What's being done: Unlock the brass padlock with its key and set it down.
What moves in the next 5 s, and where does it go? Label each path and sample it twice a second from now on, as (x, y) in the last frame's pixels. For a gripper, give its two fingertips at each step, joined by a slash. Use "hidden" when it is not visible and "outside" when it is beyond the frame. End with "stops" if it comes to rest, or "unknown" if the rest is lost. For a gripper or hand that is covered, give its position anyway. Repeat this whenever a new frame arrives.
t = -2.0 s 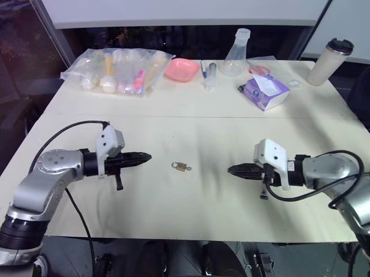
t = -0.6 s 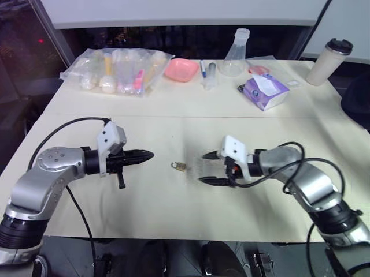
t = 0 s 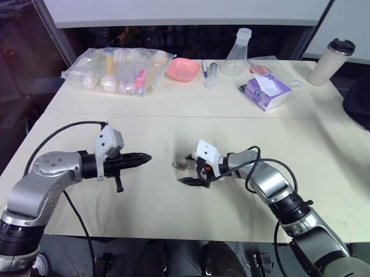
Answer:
brass padlock: (180, 166) (180, 166) (180, 166) (180, 167) (174, 151) (175, 137) (177, 138) (179, 138) (179, 138) (180, 140) (180, 143)
small silver key: (188, 168) (188, 168) (188, 168) (189, 168) (183, 153) (184, 138) (187, 139) (188, 139) (188, 140) (189, 141) (190, 144)
left gripper: (151, 156)/(151, 158) (164, 147)/(171, 172) (181, 152)/(182, 175) (187, 165)/(185, 177) (179, 148)/(178, 156) (180, 135)/(180, 145) (183, 135)/(183, 145) (184, 135)/(184, 145) (185, 135)/(185, 145) (186, 137)/(186, 147) (187, 138)/(186, 149)
right gripper: (185, 158)/(178, 180) (206, 156)/(200, 181) (217, 156)/(211, 183) (222, 155)/(214, 182) (208, 141)/(203, 171) (194, 115)/(195, 141) (190, 127)/(192, 140) (187, 137)/(189, 140) (186, 139)/(187, 142) (187, 140)/(188, 143) (188, 143)/(188, 145)

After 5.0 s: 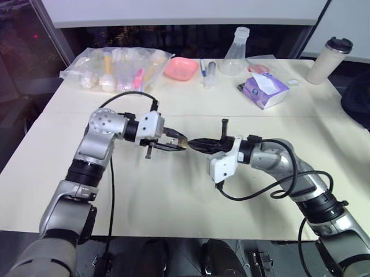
left gripper: (187, 138)/(186, 149) (190, 134)/(189, 144) (187, 134)/(187, 144) (187, 135)/(187, 145) (188, 135)/(187, 146) (189, 134)/(187, 148) (187, 128)/(184, 154) (180, 126)/(179, 156) (182, 126)/(181, 148) (182, 129)/(181, 140) (181, 131)/(180, 134)
right gripper: (188, 143)/(188, 145) (190, 137)/(191, 140) (184, 132)/(187, 142) (180, 127)/(184, 147) (177, 132)/(181, 148) (177, 137)/(181, 145) (179, 138)/(181, 144) (185, 132)/(188, 138) (183, 133)/(187, 138) stops

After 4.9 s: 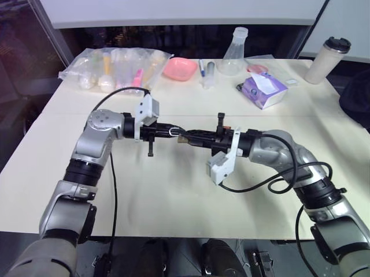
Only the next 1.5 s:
brass padlock: (180, 137) (190, 140) (188, 152) (193, 155)
left gripper: (185, 130)/(184, 133) (164, 135)/(164, 137) (162, 135)/(162, 137) (162, 141)/(162, 143)
right gripper: (180, 134)/(184, 140) (191, 138)/(194, 144) (190, 151)/(192, 156) (197, 151)/(201, 171)

